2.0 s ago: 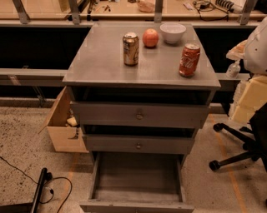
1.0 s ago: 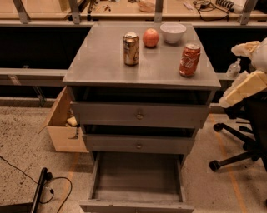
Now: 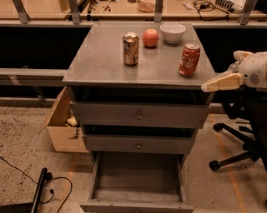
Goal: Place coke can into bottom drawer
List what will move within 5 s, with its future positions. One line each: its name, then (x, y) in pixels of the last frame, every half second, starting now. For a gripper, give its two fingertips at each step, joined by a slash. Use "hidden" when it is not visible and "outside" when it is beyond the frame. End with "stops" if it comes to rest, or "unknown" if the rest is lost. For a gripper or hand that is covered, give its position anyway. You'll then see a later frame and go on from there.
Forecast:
red coke can: (190, 60) (190, 60) (190, 60) (190, 60) (190, 60) (186, 59) (188, 61) (192, 65) (196, 68) (192, 79) (183, 104)
robot gripper with cream fingers: (203, 88)/(234, 54) (199, 84)/(233, 52) (190, 76)/(228, 52) (183, 73)/(221, 53) (174, 69)/(202, 55) (174, 63)/(188, 54) (177, 64)/(185, 55) (181, 68)/(189, 59) (185, 72)/(193, 62) (181, 83)/(190, 72) (173, 109)/(179, 96)

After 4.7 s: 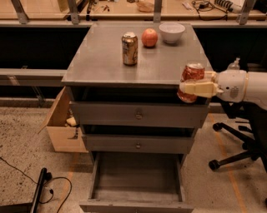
red coke can: (191, 82) (179, 113) (172, 129) (169, 137) (167, 144) (166, 152) (161, 163) (159, 165) (151, 169) (142, 176) (138, 181)
robot gripper with cream fingers: (180, 87)/(189, 75) (169, 119)/(175, 104) (163, 136)/(168, 120) (160, 145)/(165, 129) (159, 151)/(163, 137) (157, 157)/(162, 145) (153, 167)/(158, 157) (151, 169)/(156, 159) (144, 173)/(148, 163) (135, 181)/(139, 171) (131, 185)/(135, 175)

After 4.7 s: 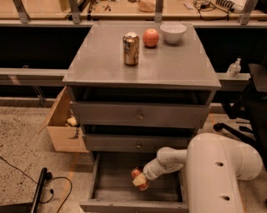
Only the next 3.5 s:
red coke can: (140, 179) (136, 182) (135, 183) (137, 180) (139, 173) (144, 171) (140, 173) (136, 175)
robot gripper with cream fingers: (133, 183)/(137, 173) (129, 185)/(134, 176) (129, 186)/(133, 177) (129, 186)/(135, 176) (127, 190)/(140, 171) (139, 187)/(151, 173) (157, 184)/(165, 177) (169, 182)/(174, 179)

